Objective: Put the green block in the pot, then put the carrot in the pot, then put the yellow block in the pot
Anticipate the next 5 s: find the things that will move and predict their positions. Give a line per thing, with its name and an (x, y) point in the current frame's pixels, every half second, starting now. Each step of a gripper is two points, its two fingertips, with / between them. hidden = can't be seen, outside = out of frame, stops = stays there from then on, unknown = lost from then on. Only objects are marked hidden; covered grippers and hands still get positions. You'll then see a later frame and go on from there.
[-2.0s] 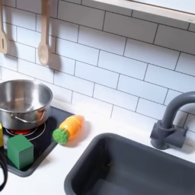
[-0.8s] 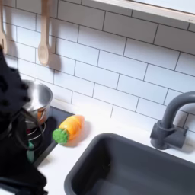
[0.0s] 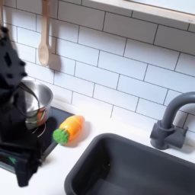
gripper: outside/(26, 177) outside/(28, 157) (6, 161)/(40, 162) outside/(33, 156) outside/(28, 158) (4, 157)/(35, 152) (8, 152)/(38, 146) stops

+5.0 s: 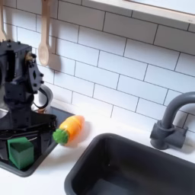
green block: (20, 152) (20, 152) (20, 152) (18, 153) (15, 155) (21, 153) (27, 150) (19, 115) (2, 94) (6, 90) (9, 87)
gripper: (9, 152)/(38, 145) (10, 151)/(39, 144) (6, 155)/(35, 146) outside/(27, 150) (0, 162)/(24, 154) (8, 160)/(22, 155) (19, 154)/(34, 149) (14, 121)/(30, 116) outside/(8, 95) outside/(2, 88) (2, 89)/(16, 85)

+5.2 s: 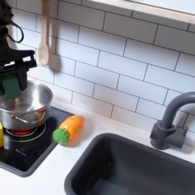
green block: (11, 85) (16, 85) (19, 91) (19, 107) (19, 111) stops
gripper: (6, 89)/(20, 85) (13, 89)/(25, 85) (13, 94)/(27, 91) (9, 96)/(35, 90) (15, 90)/(42, 84) (29, 103)/(56, 100) (40, 125)/(67, 124) (37, 127)/(63, 128) (36, 124)/(62, 125) (35, 125)/(61, 126) (36, 127)/(61, 131)

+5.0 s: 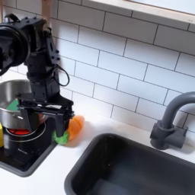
orange toy carrot: (69, 129) (69, 129) (69, 129) (69, 129) (69, 130) (70, 129) (73, 126) (63, 107) (47, 94) (23, 88) (15, 85)
gripper: (36, 127)/(61, 131) (43, 128)/(67, 133) (48, 133)/(70, 139) (52, 134)/(73, 140) (57, 135)/(69, 139) (57, 135)/(68, 139) (62, 131)/(73, 135) (62, 115)/(74, 120) (34, 98)/(47, 102) (9, 94)/(22, 96) outside/(7, 99)

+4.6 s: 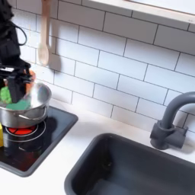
orange toy carrot: (18, 87) (14, 85) (11, 84) (8, 86) (8, 94) (6, 95) (5, 97) stops
gripper: (4, 93)/(18, 96) outside/(6, 100) outside/(11, 90) outside/(7, 90) outside/(6, 100) outside/(10, 101) outside/(13, 93) outside/(18, 98) outside/(13, 108) outside/(3, 123) outside

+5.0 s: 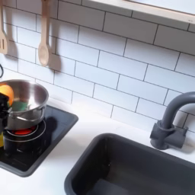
yellow block: (1, 135) (1, 135) (1, 135) (1, 135) (1, 135) (1, 135) (1, 135) (1, 135) hidden hidden (0, 131)
gripper: outside outside outside outside outside/(3, 137) outside/(3, 138) outside/(4, 137) outside/(6, 140) outside/(4, 141) outside/(2, 142) outside/(6, 133)

